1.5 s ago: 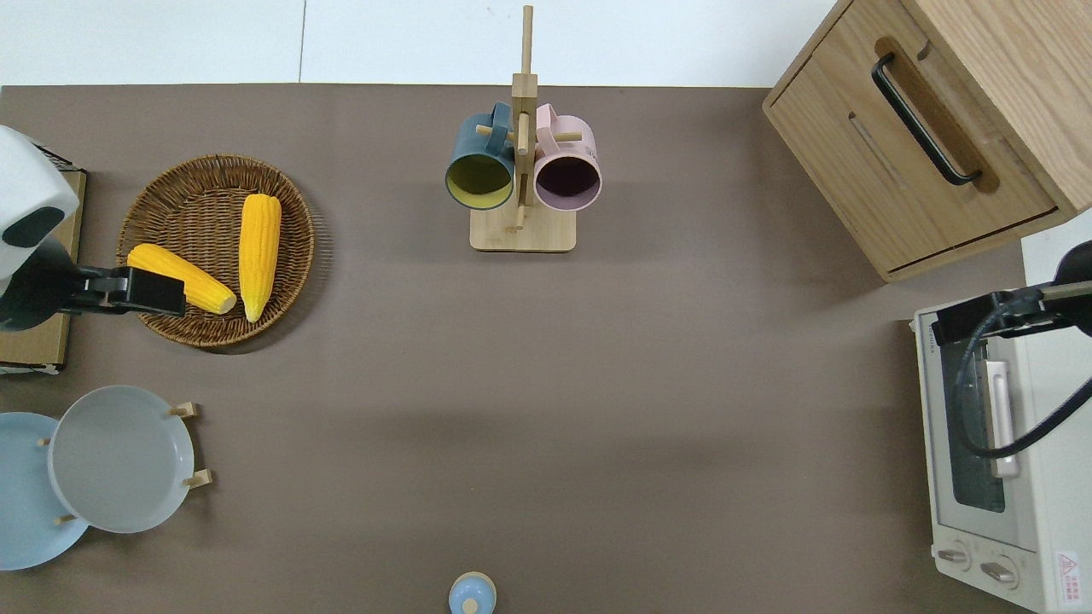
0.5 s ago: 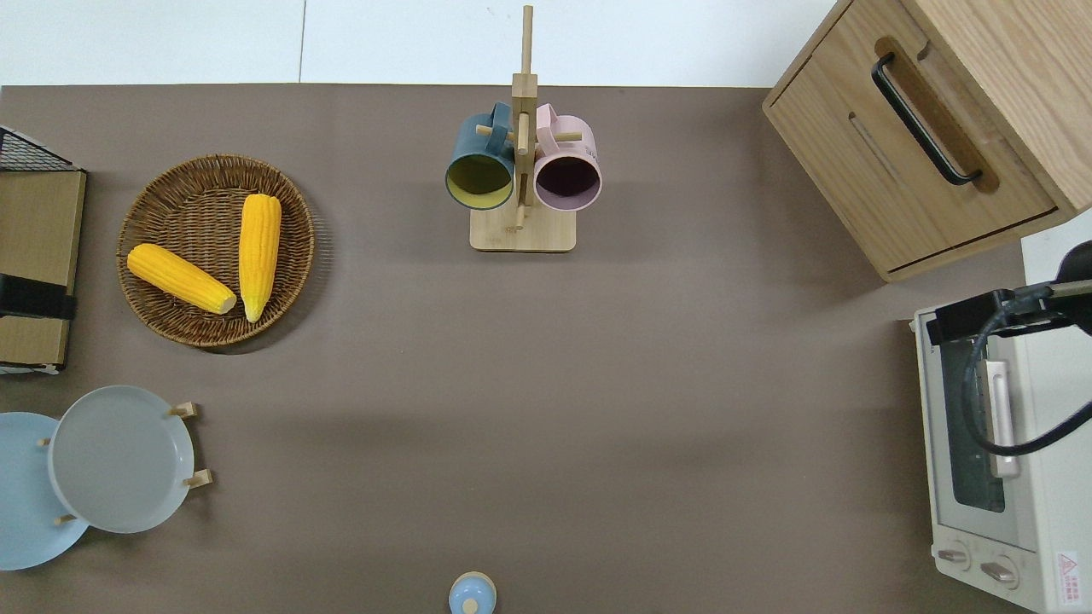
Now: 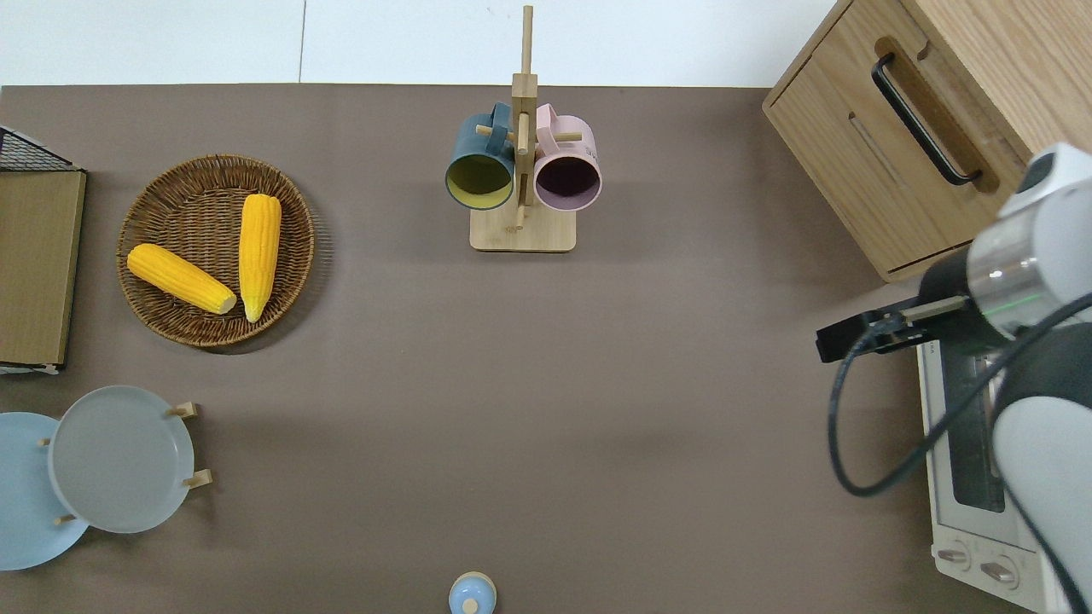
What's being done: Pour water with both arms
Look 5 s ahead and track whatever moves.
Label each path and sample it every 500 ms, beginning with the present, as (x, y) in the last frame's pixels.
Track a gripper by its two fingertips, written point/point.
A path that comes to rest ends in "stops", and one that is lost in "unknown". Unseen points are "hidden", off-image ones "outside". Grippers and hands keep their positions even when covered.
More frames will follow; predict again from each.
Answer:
pink mug: (567, 164) (567, 164) (567, 164) (567, 164) (567, 164) (566, 163) (565, 162) (565, 162) (569, 165) (584, 167) (621, 161)
right gripper: (821, 356)/(817, 338) (717, 320)/(713, 303) (613, 284)/(610, 268) (567, 251)/(564, 235) (563, 218)/(567, 205) (567, 190)/(590, 185) (570, 183)/(595, 175) (570, 182)/(595, 174) (573, 185)/(598, 177) (588, 185)/(613, 177) (626, 178)/(652, 169)

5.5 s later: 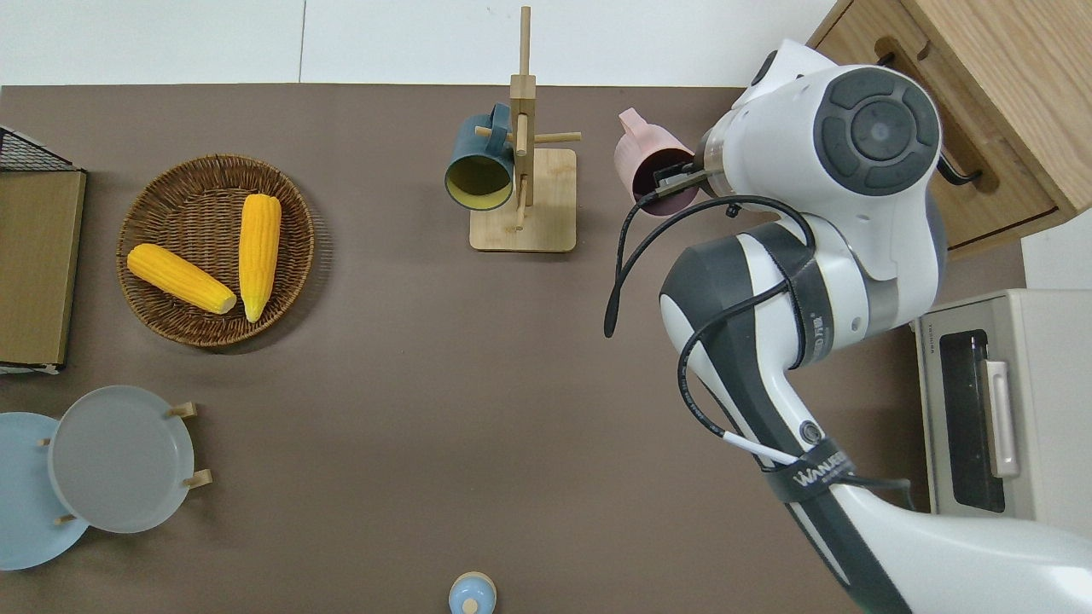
pink mug: (655, 165) (687, 263) (589, 343) (476, 386) (409, 391) (396, 385) (398, 376) stops
white bottle with steel base: hidden (3, 302) (61, 323) (120, 362) (159, 392) (167, 397) (162, 398) (173, 402) (215, 416) (280, 448) (329, 464)
left gripper: outside outside (136, 356)/(133, 324) (176, 392)/(171, 356) (215, 423)/(209, 386) (222, 428)/(215, 391) (218, 429)/(212, 391) (228, 434)/(220, 397) (265, 453)/(254, 416) (325, 495)/(313, 455) (370, 513)/(352, 474)
right gripper: (660, 181)/(686, 172) (694, 267)/(716, 259) (589, 337)/(602, 320) (470, 378)/(479, 357) (402, 385)/(409, 363) (390, 381)/(396, 360) (383, 373)/(394, 352) (385, 365)/(396, 344) (442, 345)/(451, 324) (594, 310)/(596, 285) (729, 295)/(728, 268)

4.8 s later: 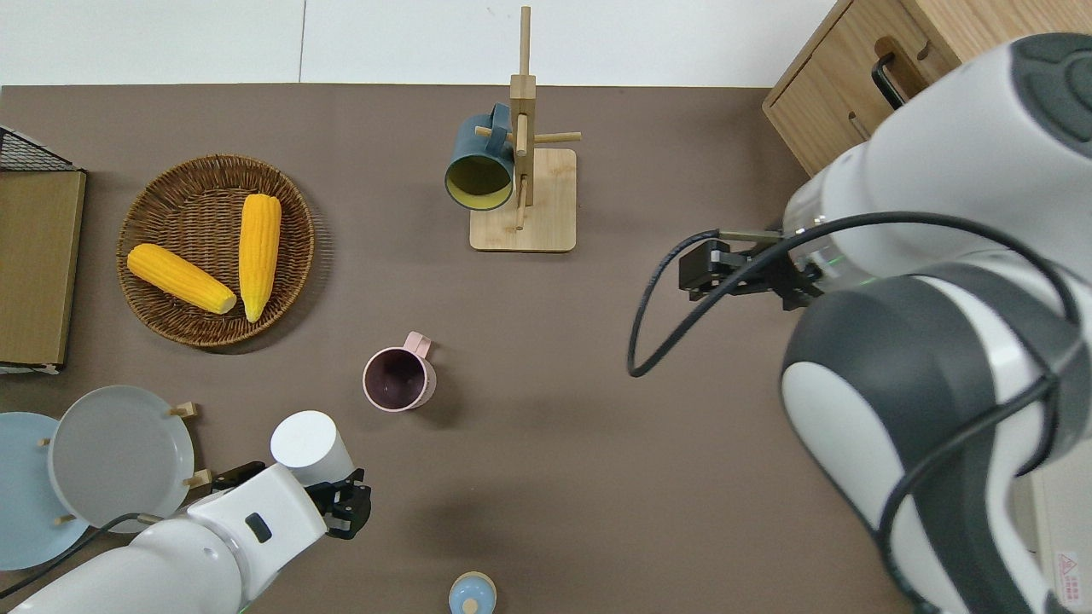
white bottle with steel base: (319, 467) (344, 459) (369, 451) (376, 443) (374, 442) (370, 441) (369, 441) (369, 440) (367, 440) (359, 438) (353, 432)
left gripper: (362, 520)/(348, 478) (383, 502)/(359, 468) (405, 483)/(370, 458) (412, 465)/(369, 448) (411, 454)/(362, 443) (409, 448)/(358, 440) (409, 448)/(358, 439) (409, 447)/(358, 439) (408, 447)/(357, 438) (400, 445)/(348, 436) (393, 442)/(342, 432)
right gripper: (686, 288)/(682, 261) (793, 306)/(795, 278) (900, 323)/(908, 294) stops

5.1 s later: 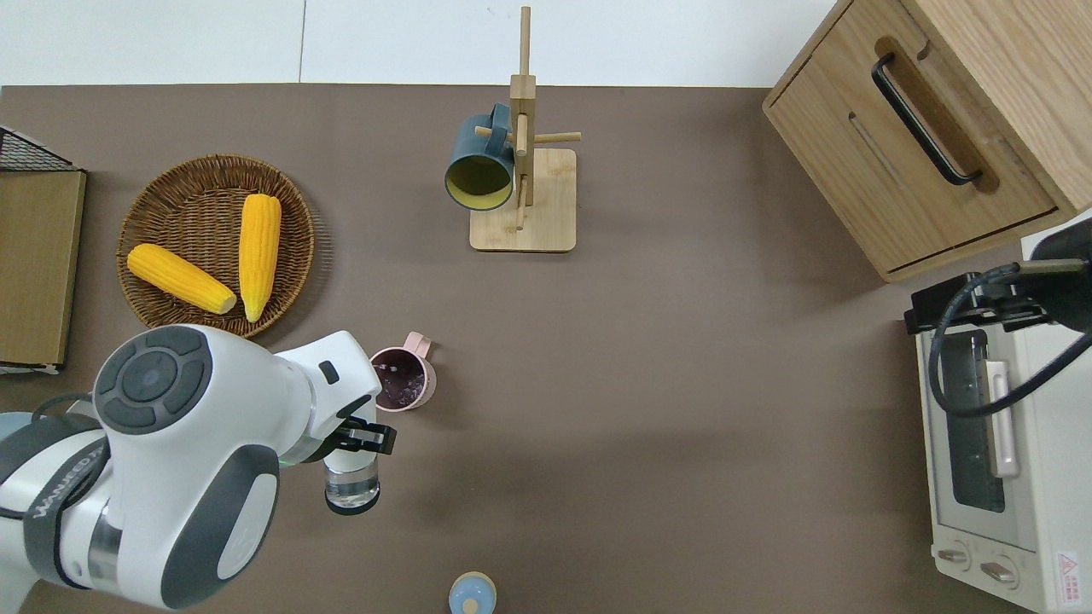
white bottle with steel base: (353, 432) (369, 430) (370, 430) (310, 405) (191, 331) (46, 239) hidden hidden hidden hidden hidden
left gripper: (392, 442)/(341, 432) (406, 447)/(359, 433) (406, 455)/(367, 437) (346, 432)/(322, 406) (233, 356)/(222, 327) (89, 258)/(84, 229) outside outside outside outside outside

